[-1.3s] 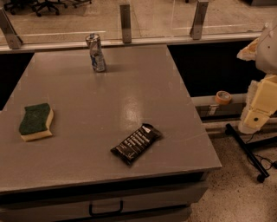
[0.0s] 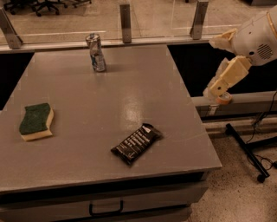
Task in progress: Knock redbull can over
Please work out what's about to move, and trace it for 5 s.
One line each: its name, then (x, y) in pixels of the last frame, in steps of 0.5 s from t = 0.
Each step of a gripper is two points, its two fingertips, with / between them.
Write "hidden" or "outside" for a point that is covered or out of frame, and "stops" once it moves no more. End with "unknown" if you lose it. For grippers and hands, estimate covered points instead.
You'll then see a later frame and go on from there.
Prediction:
robot gripper: (206, 95)/(210, 42) (186, 86)/(198, 37) (180, 84)/(193, 36) (160, 83)/(175, 38) (138, 80)/(155, 40) (116, 75)/(135, 42) (97, 70)/(119, 40) (85, 66)/(103, 40) (82, 60)/(94, 41) (83, 53)/(89, 39) (86, 54)/(91, 40)

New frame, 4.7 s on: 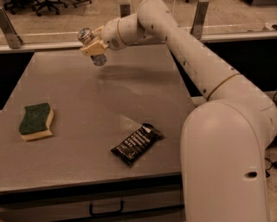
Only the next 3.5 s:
silver and blue Red Bull can: (92, 47) (97, 48) (105, 57) (111, 66) (113, 71) (111, 80) (110, 82) (110, 82)
robot gripper: (82, 51)/(88, 37) (88, 56)/(93, 41) (99, 67)/(101, 52) (106, 76)/(106, 61) (110, 82)/(109, 66) (112, 90)/(104, 62) (117, 90)/(109, 57) (123, 86)/(118, 52)

